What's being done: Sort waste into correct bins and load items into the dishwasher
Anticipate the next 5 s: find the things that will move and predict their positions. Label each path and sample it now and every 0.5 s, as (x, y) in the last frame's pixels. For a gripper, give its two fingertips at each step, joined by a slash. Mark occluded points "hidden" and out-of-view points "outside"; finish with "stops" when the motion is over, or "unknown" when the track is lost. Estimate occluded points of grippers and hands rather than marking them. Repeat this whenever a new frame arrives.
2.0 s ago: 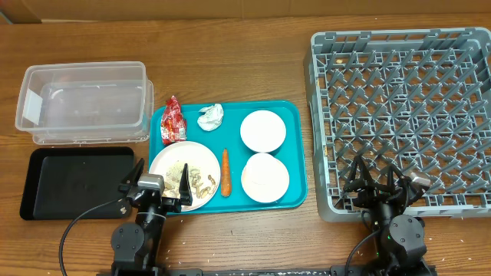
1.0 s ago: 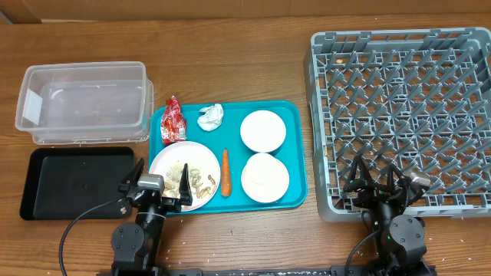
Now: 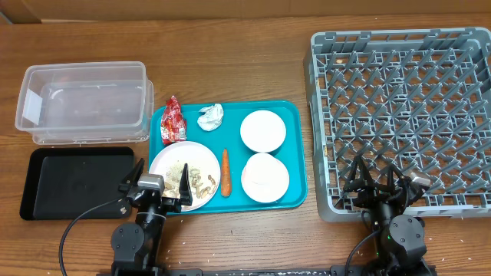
robot's left gripper: (144, 160)/(185, 165) (144, 160)/(185, 165) (144, 160)/(185, 165) (144, 160)/(185, 165) (144, 160)/(185, 165) (147, 158)/(188, 165) (161, 155)/(203, 178) (176, 126)/(217, 138) (262, 162)/(295, 182) (261, 169)/(294, 187) (280, 173)/(280, 173)
robot's right gripper: (357, 156)/(390, 165) (357, 156)/(390, 165) (357, 156)/(390, 165) (357, 156)/(390, 165) (357, 156)/(390, 165) (349, 158)/(381, 163) (345, 170)/(378, 166) (337, 121)/(376, 129) (373, 127)/(412, 151) (385, 137)/(422, 162) (384, 139)/(421, 165)

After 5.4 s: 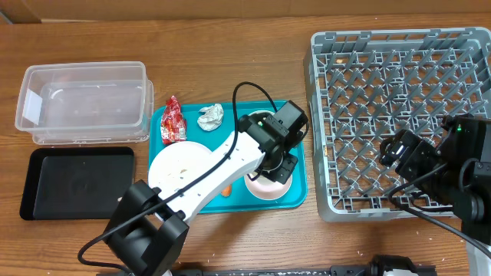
white cup: (265, 173) (286, 128) (311, 115) (329, 127) (334, 127) (383, 137) (388, 149) (361, 141) (346, 145) hidden hidden
robot's left gripper: (278, 173)/(278, 173) (286, 123)/(286, 123) (307, 116)/(307, 116) (311, 128)/(311, 128) (318, 119)/(313, 142) (285, 95)/(281, 111) (250, 108)/(277, 107) (201, 122)/(242, 122) (187, 132)/(235, 142) (226, 170)/(253, 179) (209, 154)/(236, 157)
robot's right gripper: (383, 144)/(421, 169) (354, 150)/(389, 158) (331, 155)/(346, 134) (333, 150)/(344, 127) (336, 145)/(346, 129) (382, 142)/(407, 146) (385, 151)/(410, 163) (348, 135)/(372, 143) (343, 124)/(375, 136) (377, 121)/(422, 137) (321, 159)/(354, 161)

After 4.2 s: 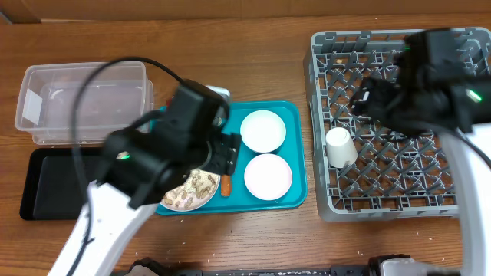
pink bowl: (268, 176) (268, 176) (268, 176) (272, 172) (275, 167) (318, 144) (387, 107) (441, 79) (432, 84) (417, 90) (393, 116)
robot's left gripper: (202, 140)/(236, 148) (232, 178)/(252, 185) (156, 126)/(204, 120) (130, 138)/(182, 128) (138, 132)/(188, 122) (151, 126)/(199, 115) (144, 136)/(192, 123) (62, 186)/(119, 166) stops
robot's right gripper: (352, 102)/(387, 117) (375, 134)/(417, 148) (288, 177)/(319, 175) (283, 182)/(300, 181) (294, 182)/(295, 182) (371, 132)/(371, 132) (474, 100)/(474, 100) (451, 95)/(451, 95) (440, 93)/(442, 94) (380, 92)/(401, 92) (335, 95)/(355, 96)

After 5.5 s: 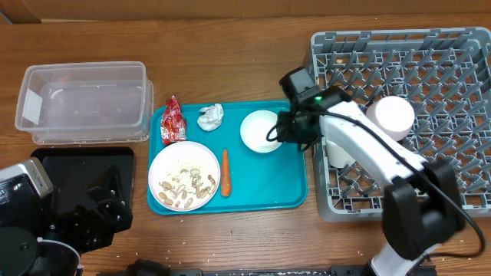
white bowl: (262, 131) (259, 140) (321, 67) (405, 66) (464, 70) (459, 66) (456, 67) (433, 75) (411, 80) stops
robot's right gripper: (280, 134)/(295, 136) (281, 141)/(281, 141) (381, 69)/(381, 69) outside (470, 82)/(470, 82) (458, 76)/(458, 76) (471, 70)/(472, 70) (431, 69)/(448, 68) (380, 50)/(417, 49) (310, 108)/(348, 108) (274, 147)/(304, 145)

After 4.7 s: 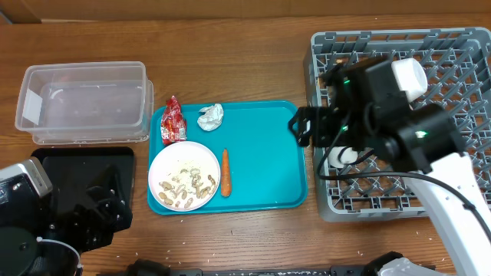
crumpled white napkin: (210, 117) (210, 117) (210, 117) hidden (210, 119) (209, 120) (206, 121) hidden hidden (113, 103) hidden
robot's left gripper: (60, 186)/(117, 166) (61, 178)/(116, 157) (155, 145)/(195, 138) (203, 128)/(228, 129) (213, 128)/(213, 128) (197, 102)/(223, 103) (210, 114)/(210, 114) (112, 71)/(131, 66) (146, 78)/(171, 73) (173, 124)/(192, 121) (180, 122)/(181, 122)
robot's right gripper: (289, 127)/(322, 127) (273, 145)/(304, 143) (303, 124)/(344, 133) (308, 135)/(350, 145) (309, 137)/(351, 147) (310, 138)/(352, 148) (310, 140)/(353, 150) stops

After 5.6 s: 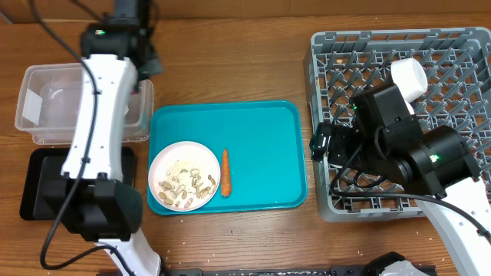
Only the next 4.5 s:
carrot: (226, 173) (226, 173) (226, 173) hidden (228, 173) (228, 173) hidden (107, 172) (109, 189) (108, 193)
robot's left gripper: (128, 74)/(129, 74) (129, 89)/(151, 83) (212, 137)/(231, 138) (225, 196)/(240, 196) (225, 182)/(240, 183) (224, 181)/(234, 181) (212, 152)/(221, 152) (108, 177)/(115, 171) (113, 185)/(133, 168) (184, 164)/(208, 164)
robot's right gripper: (312, 143)/(355, 153) (312, 144)/(355, 154) (330, 146)/(373, 157) stops

